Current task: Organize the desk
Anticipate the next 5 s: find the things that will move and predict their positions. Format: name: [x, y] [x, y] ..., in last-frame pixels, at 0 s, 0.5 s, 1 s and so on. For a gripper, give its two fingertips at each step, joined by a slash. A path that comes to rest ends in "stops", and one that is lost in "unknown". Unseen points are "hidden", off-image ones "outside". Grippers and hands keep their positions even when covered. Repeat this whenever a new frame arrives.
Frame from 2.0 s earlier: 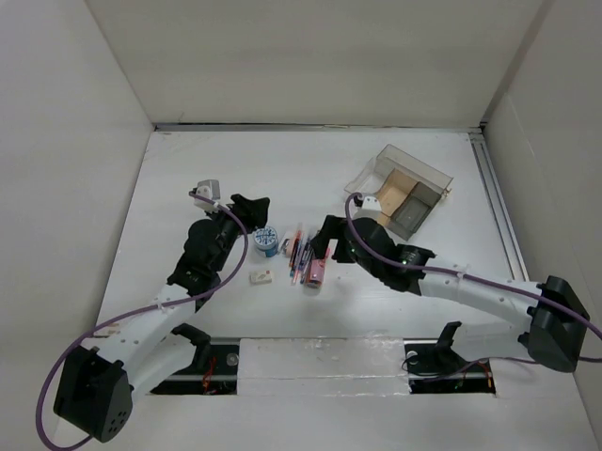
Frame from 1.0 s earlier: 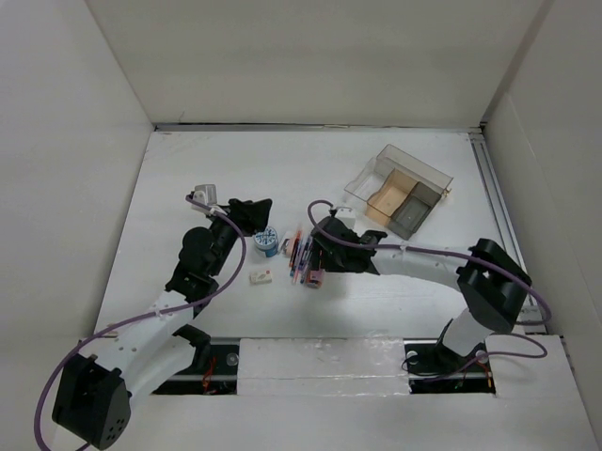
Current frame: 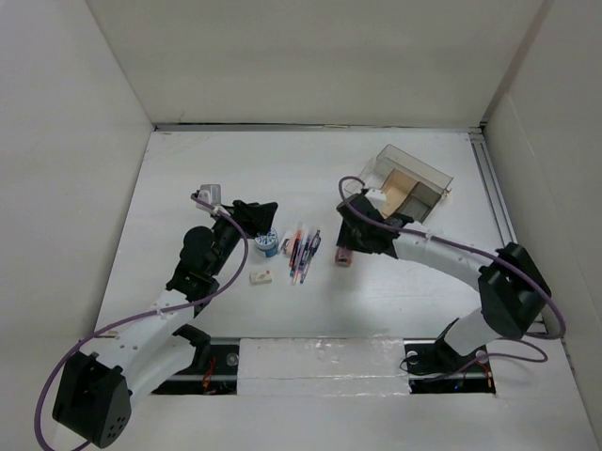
pink-capped tube: [346, 244] [378, 143] [429, 131] [432, 147] [431, 157] [427, 158] [415, 167] stops
robot's left gripper: [257, 202]/[275, 202] [261, 201]/[278, 202] [260, 201]/[278, 203] [261, 202]/[278, 203] [260, 201]/[278, 203] [259, 201]/[277, 202] [259, 201]/[277, 202] [254, 202]/[272, 201] [204, 219]/[215, 207] [211, 219]/[225, 205] [210, 217]/[223, 204]
robot's right gripper: [341, 240]/[355, 243] [375, 141]/[389, 145] [418, 130]/[432, 131] [425, 148]/[438, 148] [426, 158]/[438, 159] [417, 157]/[432, 159] [404, 162]/[422, 164] [372, 136]/[372, 136] [267, 240]/[293, 228] [255, 244]/[279, 230] [256, 245]/[275, 235]

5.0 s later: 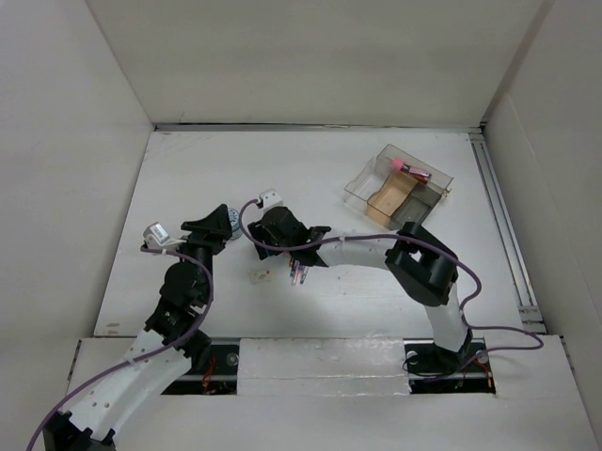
blue jar with patterned lid: hidden [269, 206] hidden hidden [374, 176] [375, 174] [375, 174] [375, 174] [375, 174] hidden hidden
blue jar with patterned lid: [230, 224] [230, 224] hidden hidden hidden [230, 224] [230, 224] [238, 215] [291, 164] [343, 178] [360, 186]
robot's left gripper: [210, 217]/[223, 204] [215, 217]/[229, 205] [226, 213]/[243, 202] [228, 213]/[246, 203] [229, 213]/[247, 203] [210, 214]/[223, 203] [199, 219]/[208, 207] [201, 220]/[211, 208] [222, 215]/[238, 204] [252, 206]/[272, 199] [248, 202]/[268, 196]
robot's right gripper: [256, 245]/[275, 235] [275, 193]/[296, 188] [351, 167]/[372, 171] [368, 164]/[389, 170] [370, 159]/[378, 162] [255, 210]/[279, 202] [229, 231]/[252, 219] [220, 223]/[240, 215] [299, 148]/[322, 150] [355, 160]/[376, 167] [354, 171]/[375, 178]

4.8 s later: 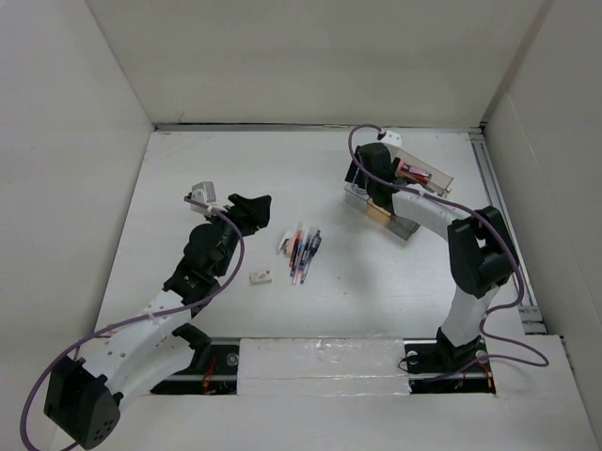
pink and white mini stapler: [286, 243] [286, 243] hidden hidden [286, 243] [286, 243] [286, 226] [356, 198] [392, 191] [389, 201] [389, 201]
robot's left gripper: [248, 201]/[268, 196] [249, 202]/[268, 196] [233, 205]/[252, 198] [232, 207]/[250, 198] [233, 208]/[251, 199] [231, 207]/[248, 198] [217, 212]/[232, 202] [225, 214]/[241, 204] [225, 214]/[241, 204] [215, 213]/[228, 203] [210, 219]/[222, 207]
robot's right gripper: [354, 171]/[375, 177] [353, 171]/[380, 180] [300, 212]/[301, 212] [275, 243]/[294, 239] [279, 241]/[297, 238] [277, 240]/[293, 238] [277, 222]/[288, 222] [378, 169]/[386, 176] [394, 175]/[406, 191] [340, 198]/[340, 198] [258, 261]/[274, 252]

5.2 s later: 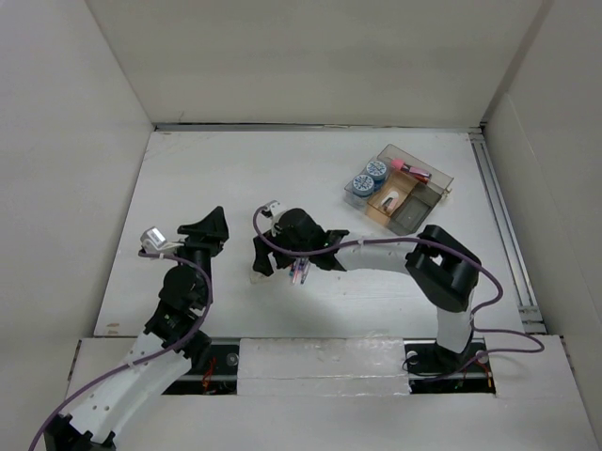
small white staple box: [261, 277] hidden hidden hidden hidden hidden [383, 207] stops
robot's left gripper: [207, 219]/[219, 207] [205, 219]/[216, 207] [203, 219]/[213, 207] [204, 219]/[215, 207] [212, 218]/[225, 206] [246, 207]/[265, 200] [243, 203]/[262, 197] stops
robot's right gripper: [254, 269]/[271, 257] [248, 290]/[268, 273] [252, 278]/[274, 264] [257, 274]/[265, 269] [298, 215]/[307, 215] [385, 176]/[392, 181] [382, 188]/[392, 198] [357, 206]/[357, 206] [314, 251]/[323, 252] [312, 251]/[317, 252] [312, 250]/[315, 251]

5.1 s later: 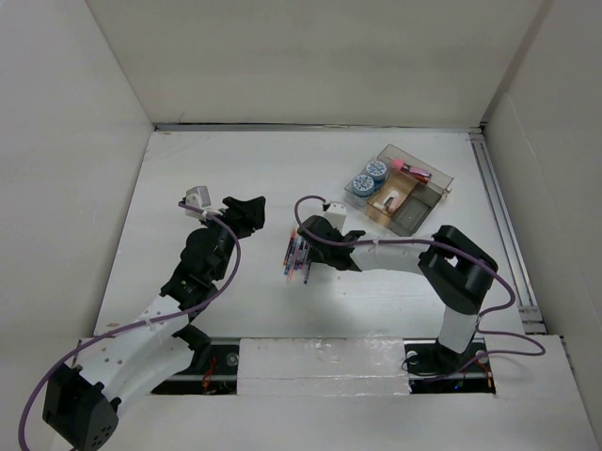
blue ballpoint pen: [311, 259] [314, 259] [352, 224] [396, 203] [412, 204] [415, 209] stops
dark gel pen: [309, 251] [309, 251] [309, 251] [309, 251] [309, 251] [309, 251] [309, 251] [309, 251] [308, 250] [314, 247] [354, 230]
robot's right gripper: [313, 251]/[316, 251] [314, 251]/[319, 252] [339, 234]/[340, 234] [419, 189]/[419, 190] [427, 195]/[431, 201] [388, 198]/[388, 198] [312, 233]/[319, 234] [312, 241]/[317, 242] [311, 242]/[316, 242] [310, 241]/[314, 242] [351, 223]/[351, 223]

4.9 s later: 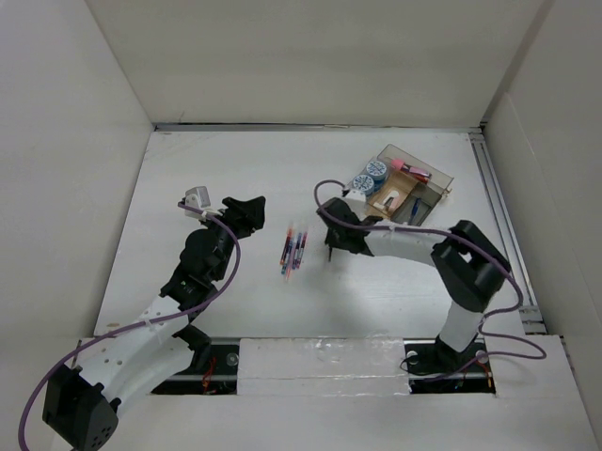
dark gel pen: [332, 242] [416, 197] [420, 208] [422, 214] stops
red gel pen: [303, 247] [303, 247] [303, 247] [303, 247] [303, 247] [303, 247] [302, 246] [307, 245] [337, 237] [407, 200] [417, 210]
robot's right gripper: [334, 237]/[334, 237] [423, 190]/[423, 190] [419, 188]/[425, 197] [312, 226]/[319, 227] [306, 234]/[312, 234] [307, 237]/[311, 237] [302, 235]/[307, 235] [306, 238]/[309, 238] [335, 226]/[335, 226] [408, 199]/[408, 199] [417, 193]/[425, 206]

